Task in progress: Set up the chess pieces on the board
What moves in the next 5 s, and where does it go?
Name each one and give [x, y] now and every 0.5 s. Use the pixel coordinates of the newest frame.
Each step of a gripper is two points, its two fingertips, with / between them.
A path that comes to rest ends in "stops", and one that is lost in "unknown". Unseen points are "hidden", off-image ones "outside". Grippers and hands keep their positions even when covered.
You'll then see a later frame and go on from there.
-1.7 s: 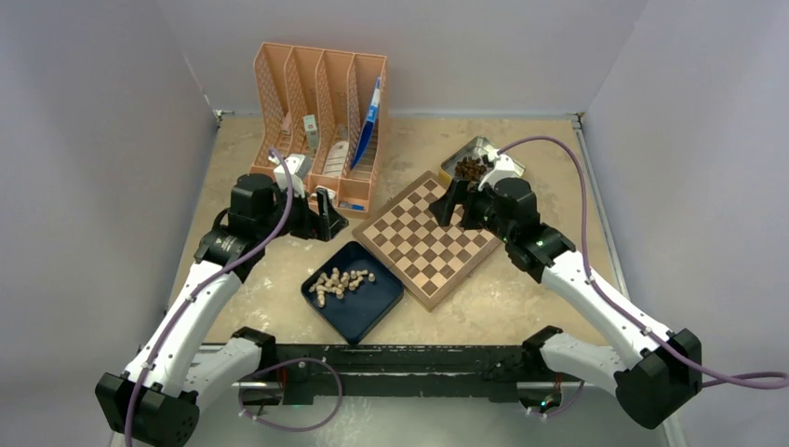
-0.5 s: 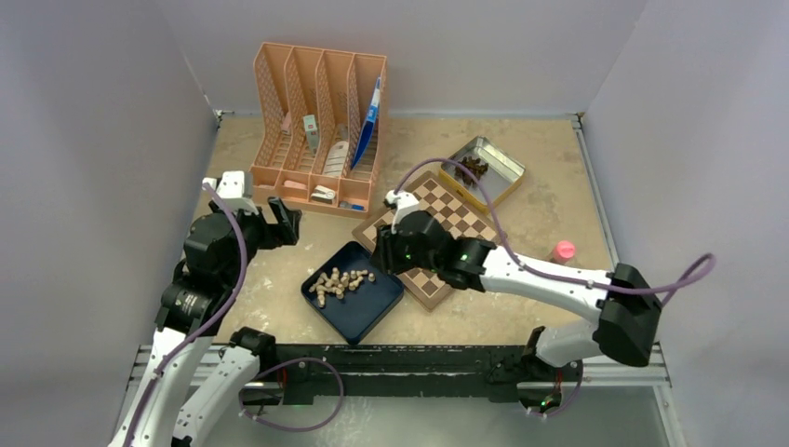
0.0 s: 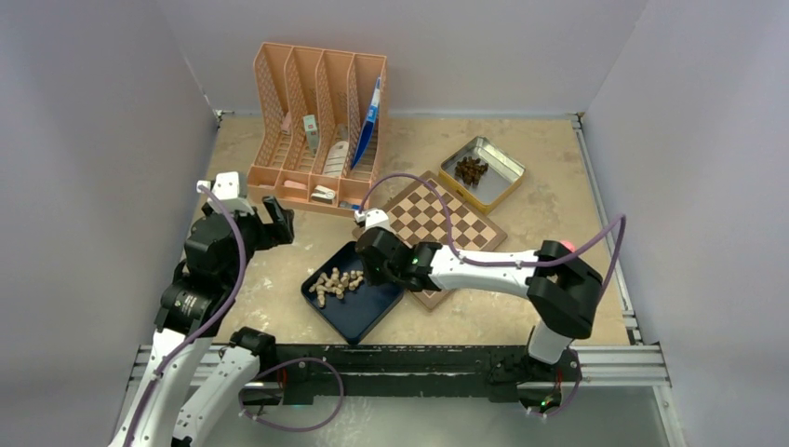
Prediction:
robot's right gripper: [365, 272]/[373, 269] [370, 275]/[377, 272] [368, 275]/[375, 272] [370, 275]/[373, 273] [363, 268]/[367, 266] [381, 238]/[385, 237] [433, 203]/[437, 202] [434, 190]/[438, 190] stops

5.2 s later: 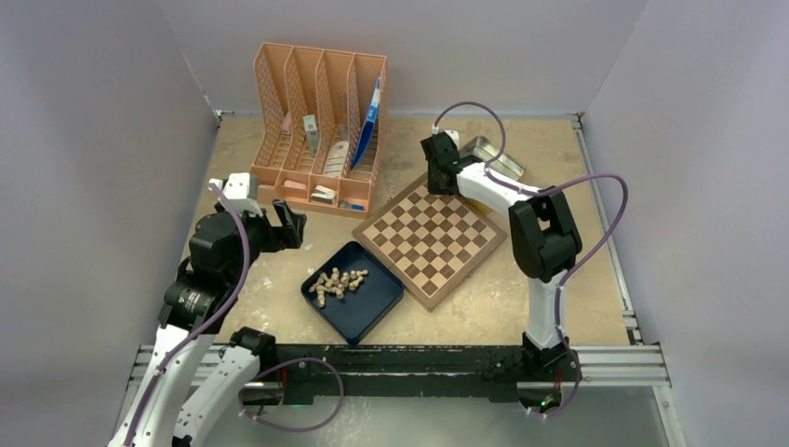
robot's left gripper: [268, 216]/[304, 216] [270, 216]/[306, 217] [277, 217]/[312, 218] [283, 217]/[317, 220] [266, 215]/[302, 214] [243, 215]/[281, 211] stops
robot's right gripper: [437, 189]/[442, 189] [436, 188]/[442, 188] [434, 178]/[447, 178] [399, 192]/[411, 190] [354, 238]/[363, 233] [348, 272]/[356, 267] stops

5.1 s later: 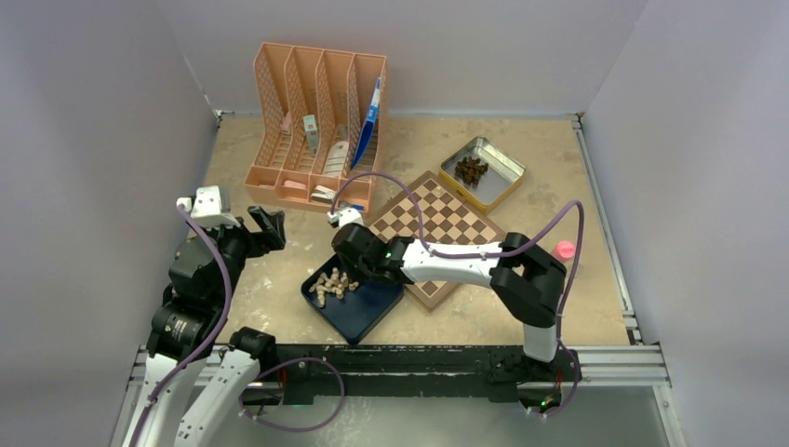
robot's right gripper: [347, 271]/[355, 266] [349, 274]/[357, 270] [354, 272]/[358, 270] [353, 266]/[358, 264] [355, 254]/[360, 252] [379, 221]/[384, 219] [423, 192]/[428, 192] [426, 193]/[432, 193] [425, 192]/[431, 192] [424, 194]/[431, 194] [427, 199]/[431, 199]

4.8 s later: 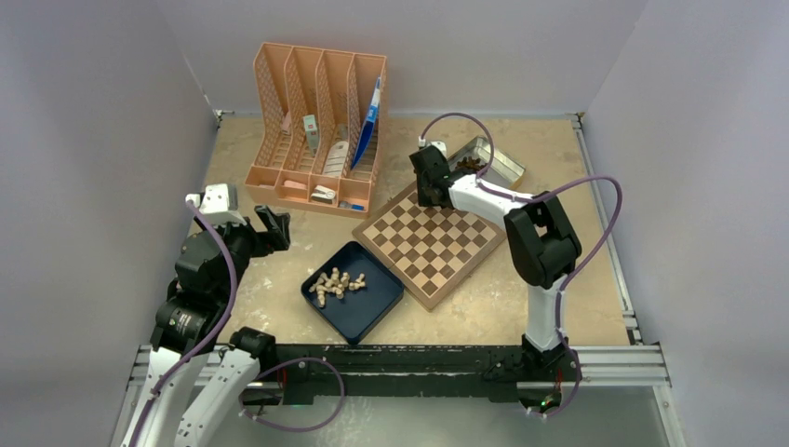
robot's right gripper: [426, 200]/[431, 199] [428, 198]/[432, 198] [430, 196]/[434, 196] [430, 195]/[434, 194] [427, 195]/[436, 194] [429, 182]/[439, 182] [391, 208]/[400, 205] [346, 267]/[355, 262] [339, 281]/[350, 274] stops

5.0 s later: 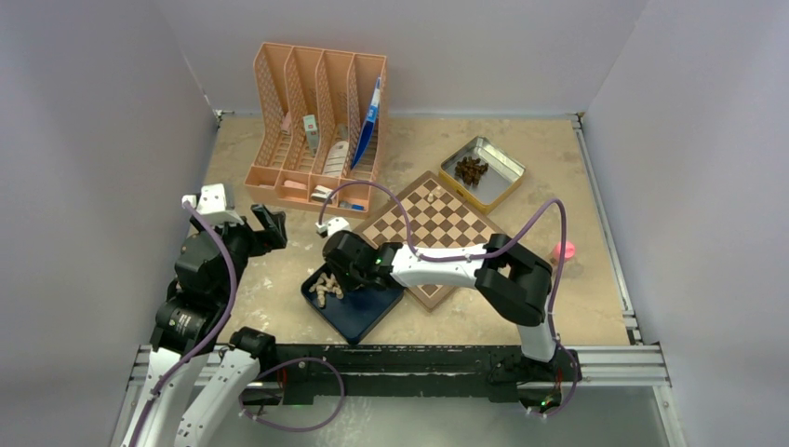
robot's right gripper: [339, 279]/[347, 274] [341, 277]/[347, 274] [343, 277]/[347, 274] [346, 276]/[351, 274] [354, 253]/[359, 250] [401, 180]/[407, 179] [422, 178]/[426, 177] [421, 176]/[425, 176] [421, 181]/[426, 181] [420, 182]/[426, 181] [419, 188]/[429, 187]

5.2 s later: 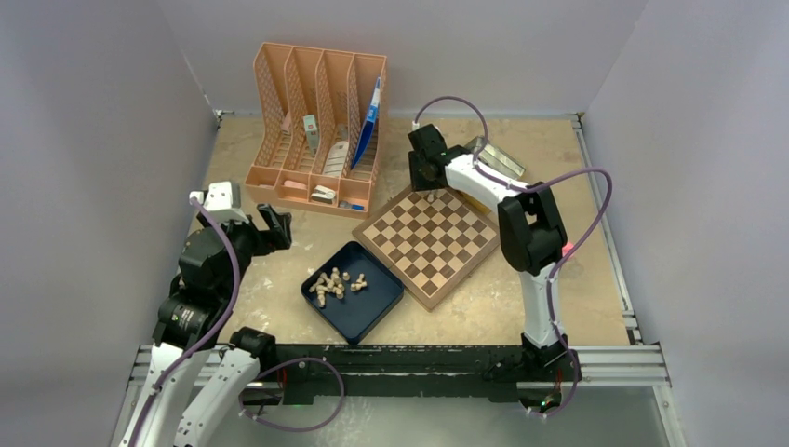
robot's right gripper: [417, 188]/[430, 186] [416, 170]/[431, 168] [391, 195]/[404, 191] [345, 254]/[356, 247] [333, 276]/[343, 269] [330, 273]/[338, 268] [335, 277]/[341, 274] [337, 274]/[341, 271] [343, 267]/[348, 264] [390, 203]/[395, 202] [413, 196]/[418, 195]

